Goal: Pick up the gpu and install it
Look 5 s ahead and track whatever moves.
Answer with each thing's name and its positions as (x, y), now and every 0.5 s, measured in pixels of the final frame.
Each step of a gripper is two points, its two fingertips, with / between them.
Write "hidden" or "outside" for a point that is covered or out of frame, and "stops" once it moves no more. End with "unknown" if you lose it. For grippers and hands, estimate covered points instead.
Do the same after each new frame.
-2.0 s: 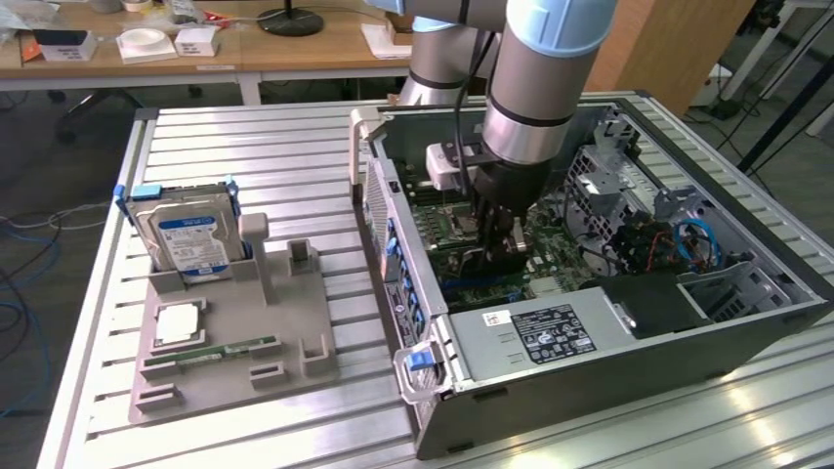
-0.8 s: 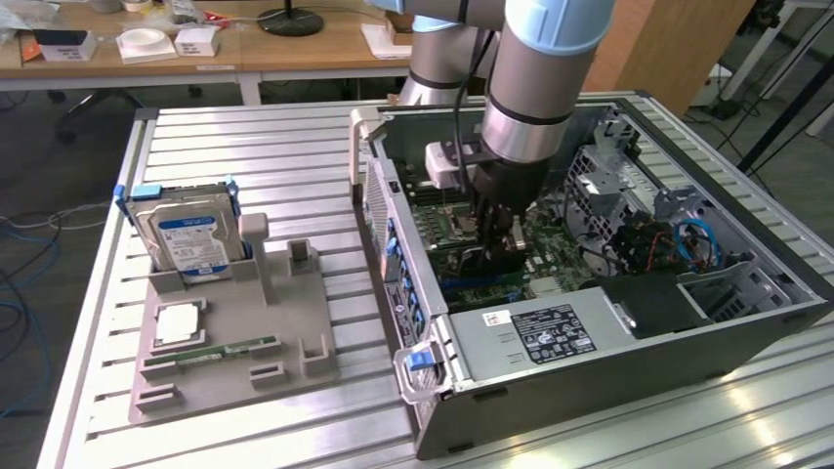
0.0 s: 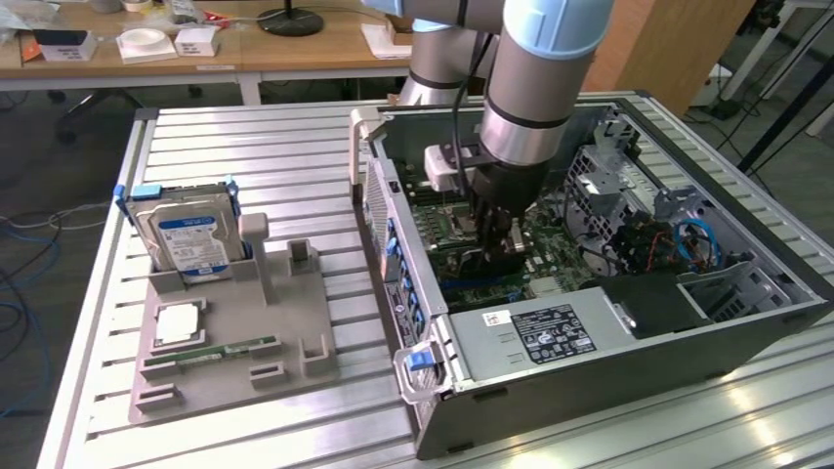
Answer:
gripper: (476, 252)/(479, 262) (475, 253)/(479, 263) (475, 253)/(479, 263) (475, 253)/(479, 263) (474, 254)/(478, 264) (474, 255)/(478, 265) (474, 255)/(478, 265) (474, 255)/(478, 265) (472, 251)/(480, 269) (474, 242)/(483, 264) (477, 233)/(486, 255)

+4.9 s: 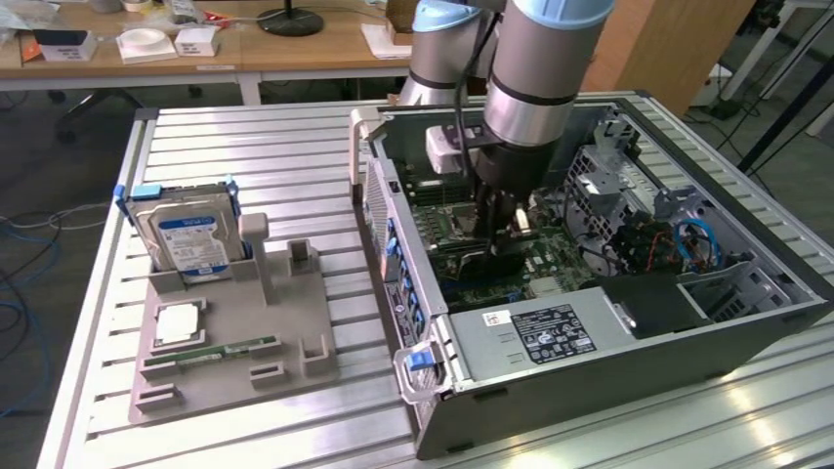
gripper: (476, 235)/(485, 257) (478, 236)/(484, 252) (480, 242)/(482, 247) (481, 244)/(481, 244) (481, 244)/(481, 244) (481, 244)/(481, 244) (481, 245)/(481, 246) (479, 250)/(479, 250) (479, 252)/(479, 253) (482, 243)/(482, 243) (476, 239)/(476, 239)

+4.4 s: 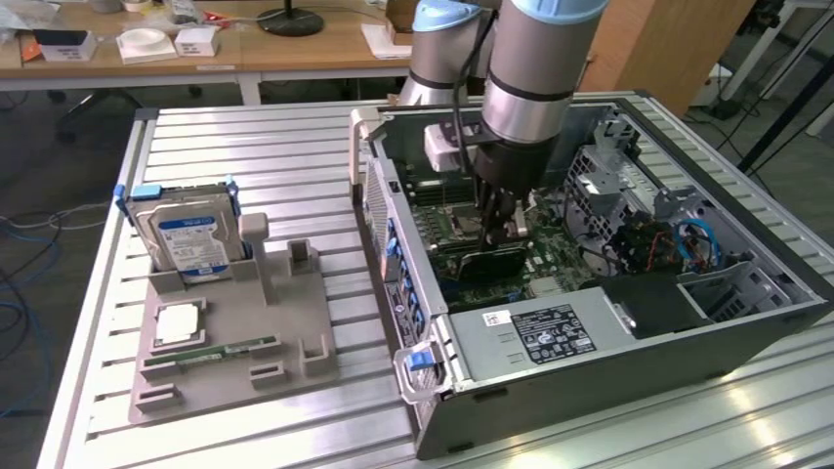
gripper: (481, 245)/(481, 246) (478, 239)/(478, 240) (466, 239)/(466, 239) (453, 240)/(453, 241) (440, 241)/(440, 242) (431, 240)/(431, 240) (422, 240)/(422, 240) stops

